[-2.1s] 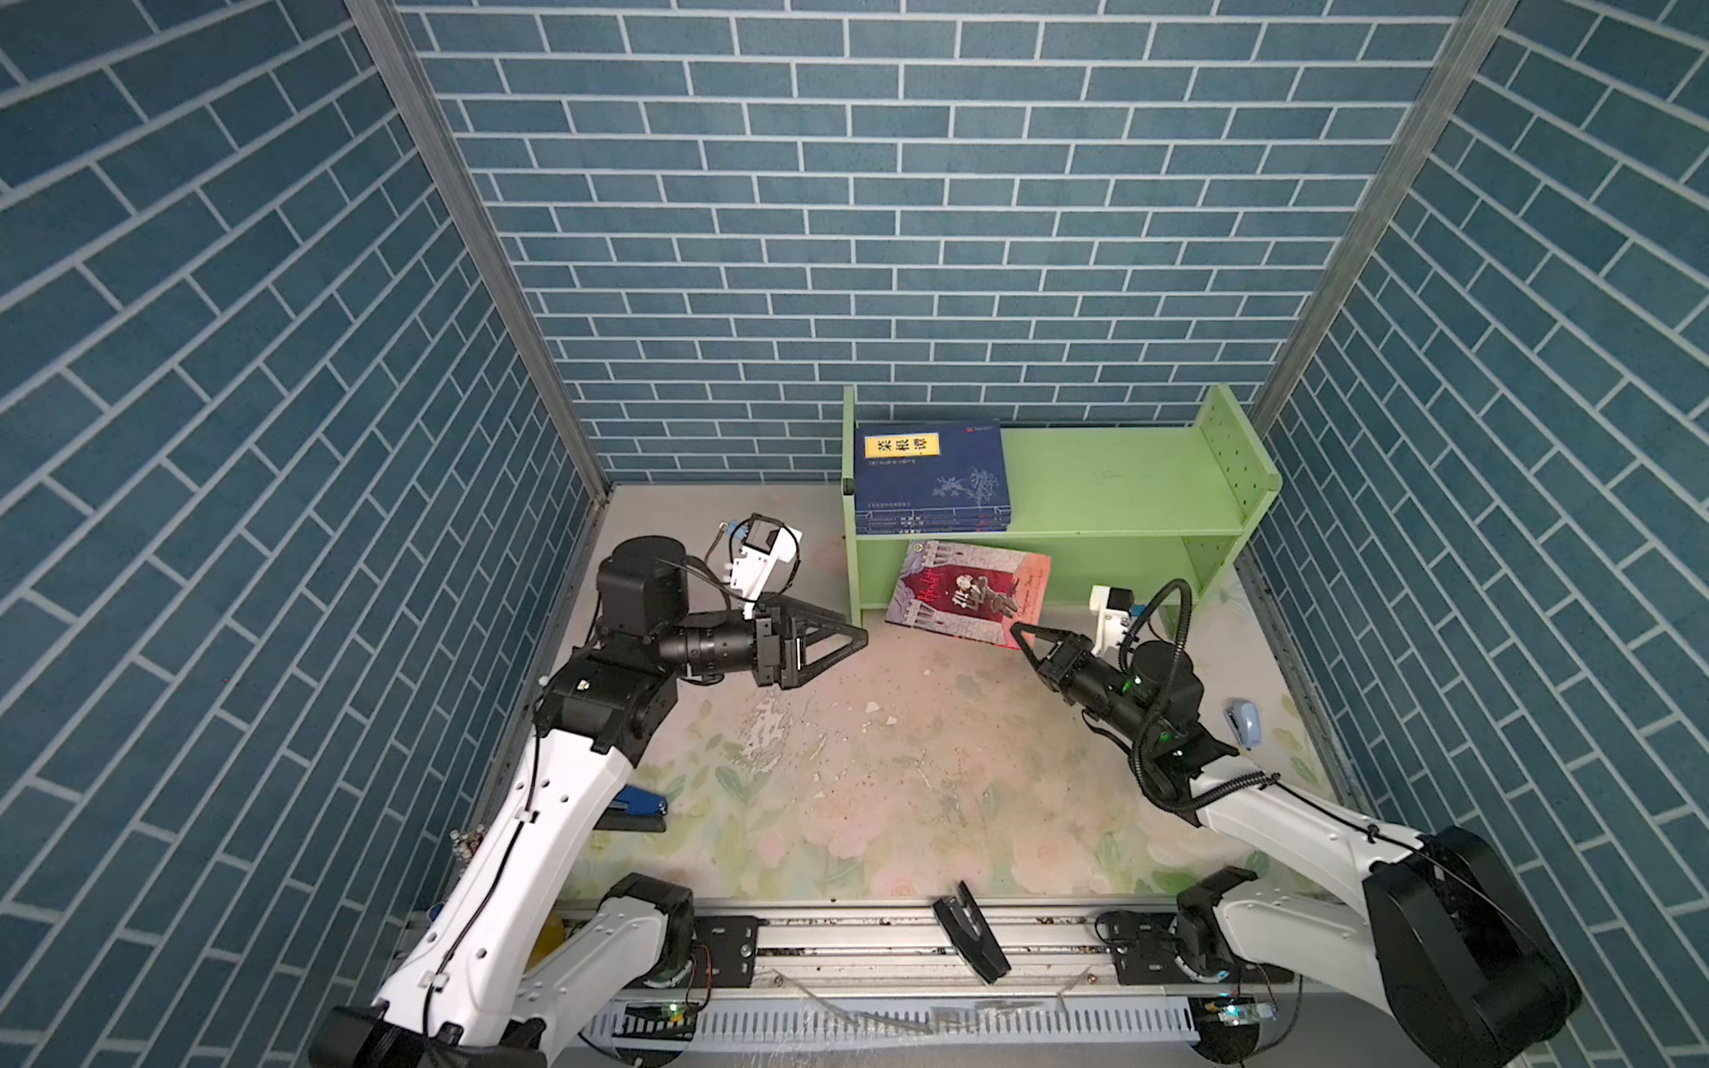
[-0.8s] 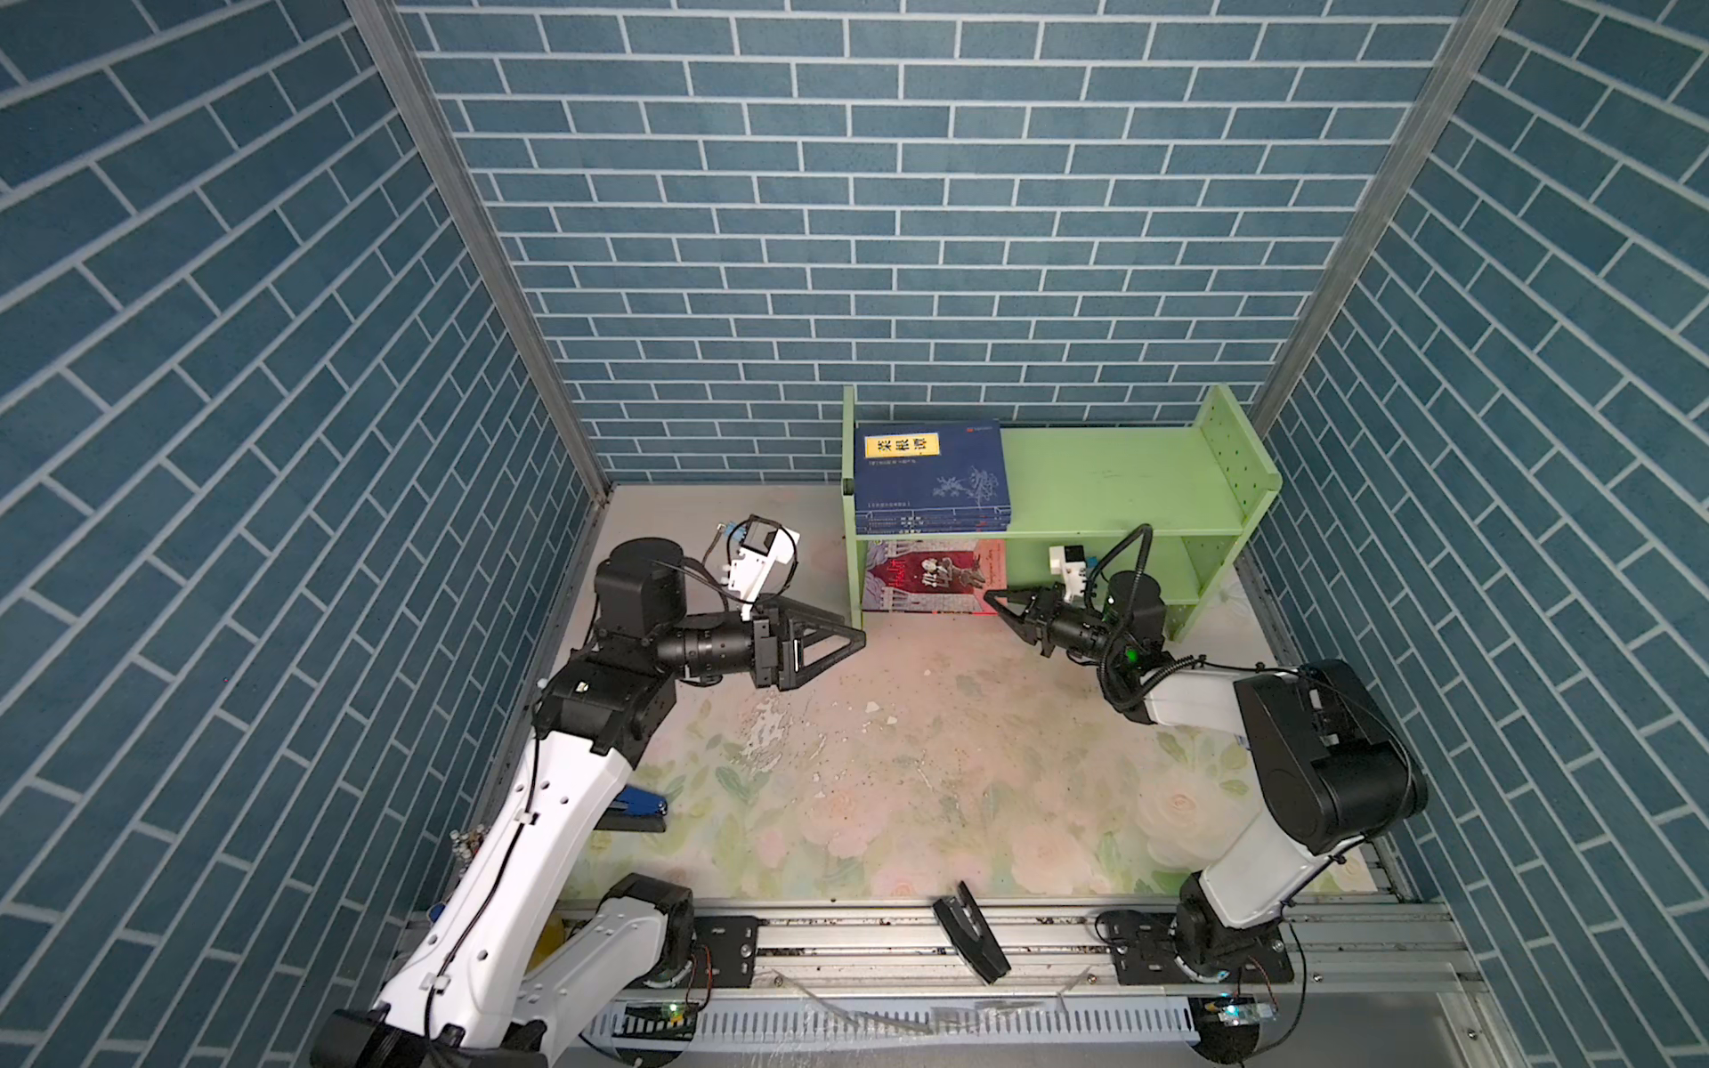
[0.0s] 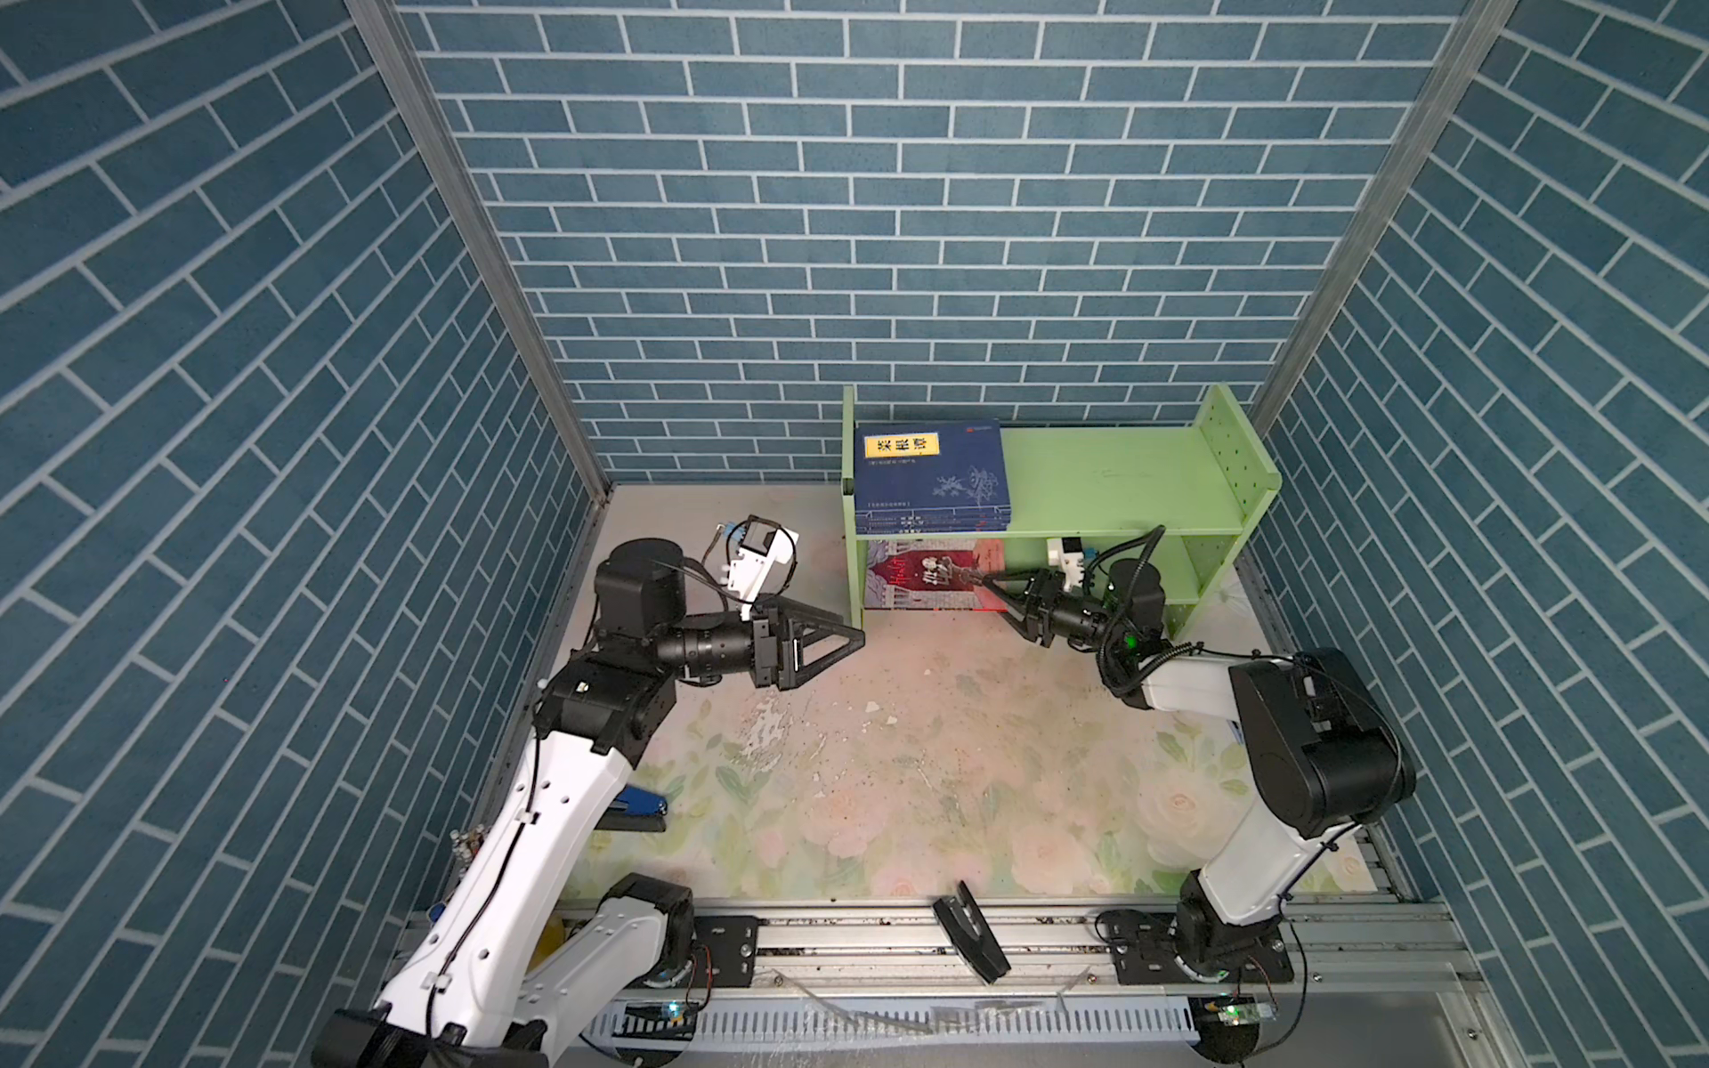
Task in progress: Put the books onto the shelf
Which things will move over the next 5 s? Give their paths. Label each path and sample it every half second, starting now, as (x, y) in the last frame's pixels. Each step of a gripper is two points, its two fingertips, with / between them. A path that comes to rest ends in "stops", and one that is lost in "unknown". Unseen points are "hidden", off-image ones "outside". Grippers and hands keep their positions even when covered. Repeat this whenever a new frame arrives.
robot's left gripper: (842, 621)/(862, 638) (832, 621)/(858, 639) (831, 621)/(857, 640) (831, 621)/(857, 639) (831, 618)/(856, 637) (831, 617)/(856, 637) (831, 618)/(855, 638) (805, 615)/(843, 646) (803, 643)/(837, 672) (818, 614)/(848, 640) (824, 604)/(855, 630)
robot's right gripper: (987, 579)/(989, 596) (999, 589)/(1007, 607) (1001, 597)/(1009, 612) (1001, 601)/(1008, 614) (998, 608)/(1001, 614) (998, 608)/(999, 610) (996, 601)/(997, 602) (994, 595)/(1004, 612) (1012, 618)/(1012, 619) (994, 627)/(994, 628) (989, 616)/(990, 616)

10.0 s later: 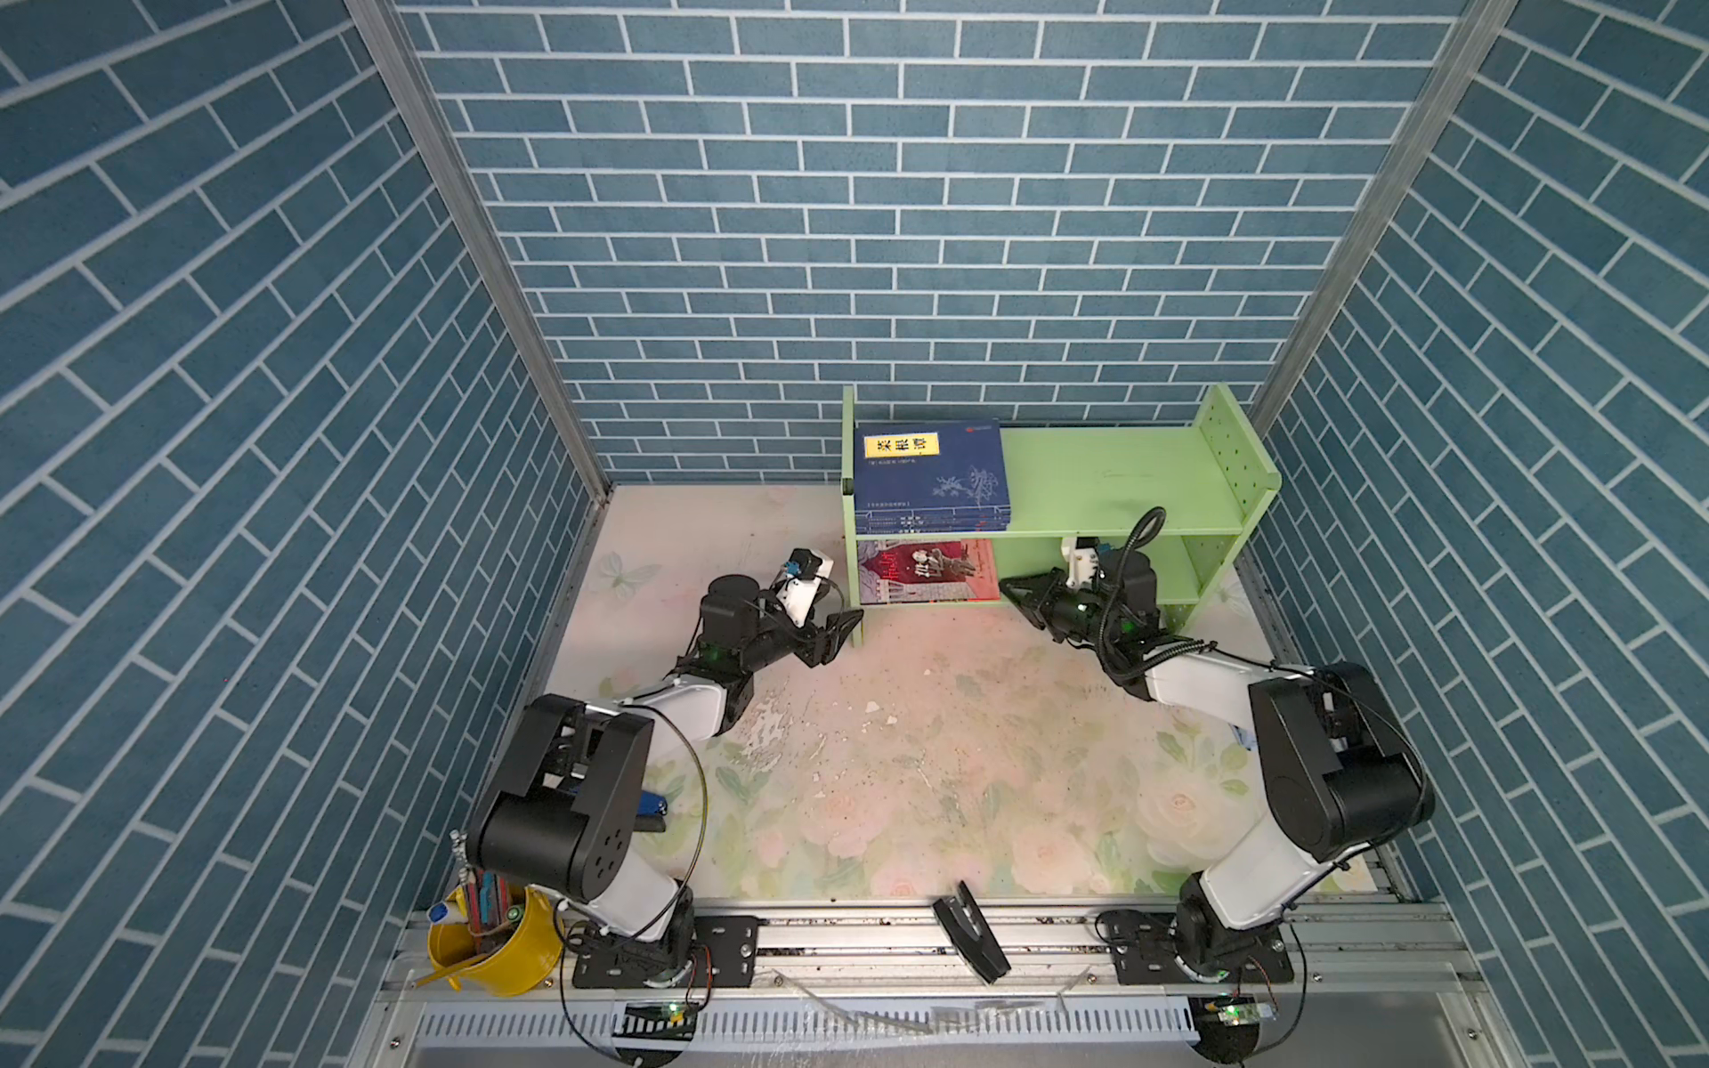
robot's left gripper: (831, 589)/(862, 614) (828, 588)/(860, 612) (820, 591)/(854, 621) (809, 614)/(845, 643) (809, 621)/(844, 647) (810, 621)/(845, 647) (810, 620)/(845, 646) (810, 620)/(845, 646) (804, 625)/(843, 652) (718, 616)/(772, 622) (693, 634)/(750, 638)
robot's right gripper: (999, 584)/(1000, 585) (999, 585)/(999, 585) (1011, 583)/(1017, 590) (1023, 595)/(1027, 598) (999, 622)/(999, 623) (990, 614)/(990, 615) (986, 611)/(987, 612) (985, 610)/(986, 611) (998, 633)/(1003, 638) (1061, 665)/(1115, 678) (1159, 663)/(1231, 690)

